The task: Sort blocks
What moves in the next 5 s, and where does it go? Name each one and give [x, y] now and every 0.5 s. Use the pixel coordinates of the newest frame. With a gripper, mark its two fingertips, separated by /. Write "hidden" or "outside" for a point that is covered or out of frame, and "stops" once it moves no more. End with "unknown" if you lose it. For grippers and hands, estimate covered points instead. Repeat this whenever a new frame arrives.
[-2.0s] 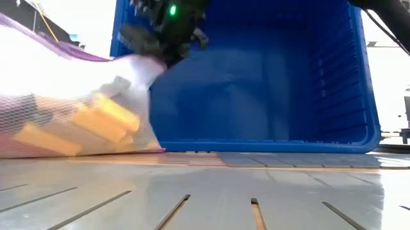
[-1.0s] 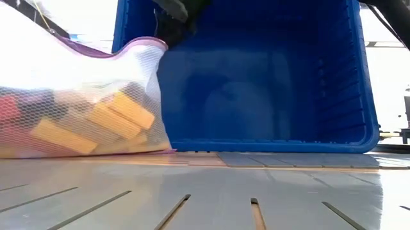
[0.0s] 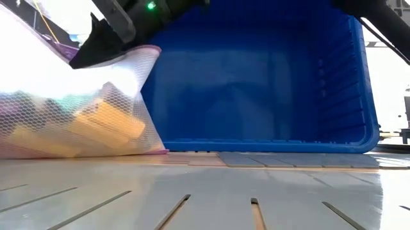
robot's right gripper: [80, 78]/[86, 79] [66, 67]/[74, 71] [70, 45]/[70, 46] [89, 51]/[89, 51] [80, 41]/[80, 41] [124, 39]/[124, 39] [54, 27]/[55, 27] [25, 32]/[39, 37] [34, 50]/[46, 54] [76, 68]/[76, 68] [84, 49]/[84, 49]

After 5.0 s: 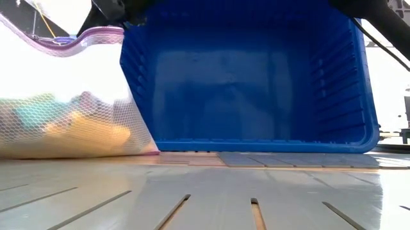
mesh zipper bag of blocks: [61, 98] [61, 98] [61, 98] [61, 99] [61, 98] [63, 97] [67, 96] [71, 95] [70, 100] [70, 104] [72, 109]
robot's left gripper: outside outside outside outside outside outside outside outside outside [7, 24]/[7, 24] outside
robot's right gripper: [84, 49]/[84, 49] [83, 56]/[83, 56] [77, 57]/[79, 58] [67, 71]/[73, 73] [79, 78]/[80, 78] [123, 44]/[123, 44] [169, 42]/[169, 42] [195, 64]/[195, 64] [224, 40]/[226, 38] [266, 14]/[271, 15] [272, 26]/[275, 26]

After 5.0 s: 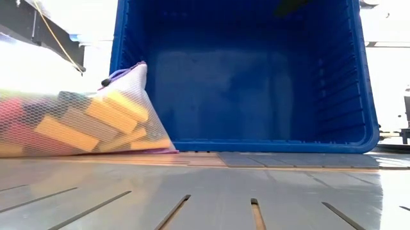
blue plastic bin: [240, 69] [240, 69] [240, 69] [240, 69] [240, 69] [239, 70] [238, 71] [239, 71] [240, 72] [239, 73] [232, 76]
robot's left gripper: outside outside outside [107, 12]/[117, 10] [110, 18]/[121, 19] [115, 21]/[127, 25] [122, 32]/[133, 38] [122, 34]/[133, 40] [130, 21]/[142, 24] [127, 22]/[139, 27] [141, 22]/[147, 23]
robot's right gripper: [272, 26]/[275, 26] [307, 3]/[310, 6] [355, 3]/[354, 12] [355, 68]/[362, 72] outside/[337, 7] outside outside [332, 0]/[338, 5] [325, 44]/[339, 47] [324, 43]/[336, 43] [312, 30]/[315, 31]

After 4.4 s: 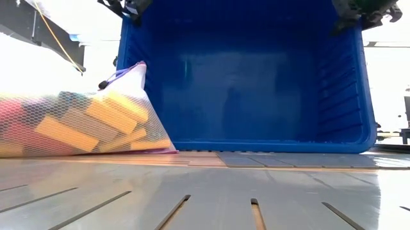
blue plastic bin: [240, 73] [233, 75] [226, 78] [218, 80] [218, 84] [218, 86] [215, 92] [212, 98] [209, 104] [204, 104] [199, 105]
robot's left gripper: [128, 21]/[140, 25] [141, 22]/[147, 23] [138, 24]/[144, 25] [134, 31]/[140, 32] [137, 39]/[143, 40] [137, 42]/[146, 44] [132, 46]/[142, 47] [132, 49]/[142, 51] [146, 42]/[153, 41] [159, 45]/[158, 37] [195, 69]/[199, 65]
robot's right gripper: [325, 44]/[339, 45] [314, 33]/[318, 33] [300, 39]/[303, 40] [283, 60]/[286, 60] [281, 67]/[289, 67] [279, 67]/[288, 68] [281, 69]/[290, 70] [283, 70]/[292, 70] [296, 70]/[305, 74] [288, 84]/[294, 85] [280, 66]/[287, 64]

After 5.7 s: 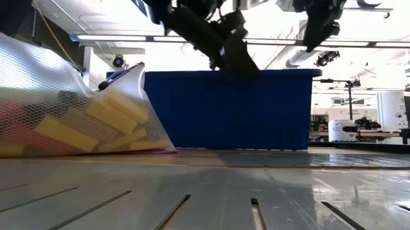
robot's left gripper: [246, 78]/[254, 76] [245, 64]/[251, 60] [205, 46]/[210, 40] outside outside [135, 7]/outside [107, 23]/[104, 19] [106, 51]/[106, 50] [107, 55]/[107, 55] stops
robot's right gripper: [298, 54]/[301, 60] [310, 85]/[318, 86] [314, 91]/[322, 90] [311, 26]/[311, 34] outside/[341, 1] [337, 4]/[326, 18] outside [326, 57]/[326, 57] [317, 76]/[317, 76] [316, 79]/[316, 79] [316, 79]/[316, 79]

